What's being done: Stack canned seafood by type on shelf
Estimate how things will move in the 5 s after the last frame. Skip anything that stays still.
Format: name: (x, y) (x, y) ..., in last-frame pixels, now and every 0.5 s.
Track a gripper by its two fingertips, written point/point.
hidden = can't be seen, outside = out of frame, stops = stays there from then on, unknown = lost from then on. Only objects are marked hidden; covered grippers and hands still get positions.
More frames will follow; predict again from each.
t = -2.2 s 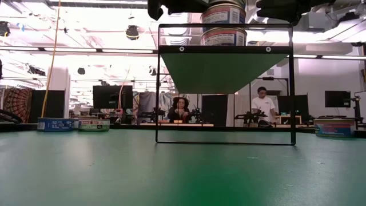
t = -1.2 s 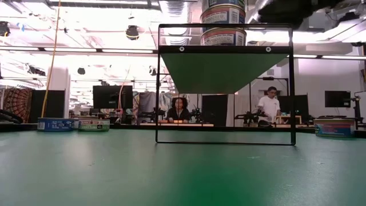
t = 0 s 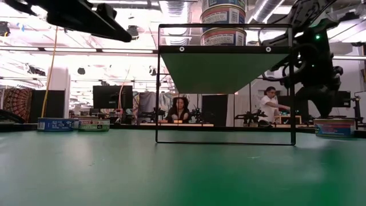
pink and blue salmon can: (335, 128) (335, 128) (336, 128) (342, 128) (348, 129) (348, 129) (347, 123) (347, 119) stops
robot's left gripper: (130, 38)/(116, 33) (120, 30)/(104, 28) (115, 32)/(100, 33) (115, 30)/(102, 32) (118, 20)/(107, 21) (113, 27)/(98, 26) (113, 27)/(98, 26) (113, 27)/(97, 26) (108, 24)/(87, 17) (103, 27)/(80, 19) (98, 34)/(72, 27)
robot's right gripper: (327, 116)/(330, 111) (324, 118)/(327, 113) (329, 125)/(330, 122) (344, 120)/(344, 120) (334, 99)/(334, 98) (349, 113)/(351, 111) (347, 124)/(348, 123) (342, 96)/(342, 95) (329, 74)/(332, 75) (340, 94)/(346, 91) (350, 108)/(356, 109)

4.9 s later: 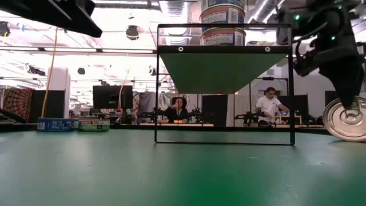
pink and blue salmon can: (347, 119) (346, 107) (344, 96) (285, 7) hidden hidden hidden hidden hidden hidden hidden
robot's left gripper: (99, 32)/(74, 24) (97, 36)/(72, 28) (97, 36)/(71, 28) (103, 35)/(81, 29) (119, 24)/(112, 26) (123, 13)/(118, 14) stops
robot's right gripper: (350, 104)/(356, 105) (355, 109)/(358, 110) (351, 88)/(353, 92) outside/(294, 17) outside outside outside outside outside/(237, 1) outside outside

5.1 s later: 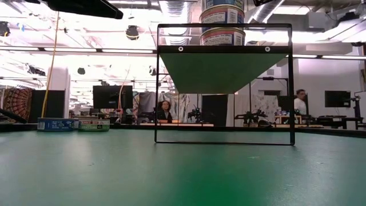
blue tuna can: (55, 125) (55, 125) (55, 125) (55, 125) (55, 125) (55, 125) (54, 125) (65, 118) (70, 116) (73, 115) (74, 114)
robot's left gripper: (123, 14)/(117, 13) (100, 16)/(87, 13) (84, 74)/(79, 74) (80, 96)/(80, 100) (72, 110)/(75, 115) (65, 109)/(67, 116) (60, 120)/(60, 124) (59, 125)/(59, 127) (73, 115)/(73, 115) (90, 82)/(79, 82) (96, 87)/(60, 90)
robot's right gripper: outside outside outside/(278, 4) outside outside outside outside outside outside stops

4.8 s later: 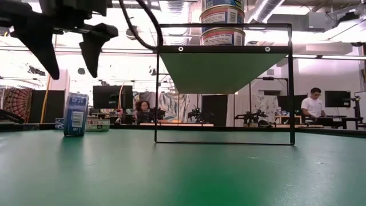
blue tuna can: (75, 114) (73, 114) (70, 113) (74, 98) (101, 46) (155, 20) (194, 16) (204, 25) (206, 33) (206, 35) (206, 37)
robot's left gripper: (93, 78)/(59, 80) (90, 106)/(56, 107) (78, 108)/(60, 108) (81, 91)/(67, 91) (104, 38)/(97, 30) (159, 18)/(157, 8) (201, 10)/(200, 2) (209, 25)/(209, 16) (213, 32)/(214, 23) (211, 36)/(213, 27) (211, 39)/(213, 25)
robot's right gripper: outside outside/(261, 2) outside/(262, 4) outside (273, 5)/(275, 10) (278, 23)/(281, 27) (285, 21)/(288, 25) (288, 18)/(290, 21) (290, 16)/(292, 19) stops

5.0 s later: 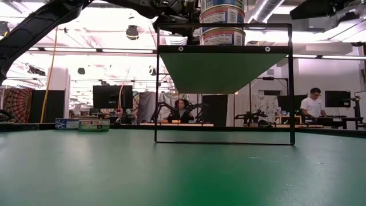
green tuna can: (94, 125) (94, 125) (94, 125) (94, 125) (94, 125) (94, 125) (94, 125) (94, 125) (95, 123) (93, 121) (95, 118)
robot's left gripper: (211, 39)/(213, 25) (209, 43)/(211, 28) (194, 39)/(197, 29) (177, 64)/(179, 57) (166, 78)/(168, 72) (116, 94)/(120, 94) (96, 100)/(96, 108) (103, 106)/(101, 115) (96, 114)/(89, 124) (94, 108)/(88, 120) (98, 115)/(90, 125)
robot's right gripper: (290, 14)/(291, 17) (290, 14)/(291, 17) (290, 15)/(291, 18) (292, 19)/(292, 21) (294, 24)/(294, 26) (291, 16)/(292, 19) stops

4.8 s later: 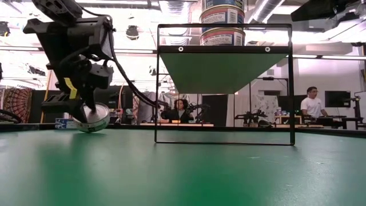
green tuna can: (92, 118) (99, 117) (94, 123) (91, 126) (91, 126) (90, 126) (90, 126) (88, 126) (89, 126) (78, 119) (66, 115)
robot's left gripper: (93, 111)/(86, 123) (100, 122)/(91, 131) (101, 103)/(92, 111) (92, 112)/(88, 119) (87, 118)/(82, 124) (75, 130)/(75, 131) (89, 112)/(88, 113) (93, 120)/(88, 127) (87, 123)/(87, 124) (74, 125)/(74, 125) (68, 113)/(68, 113)

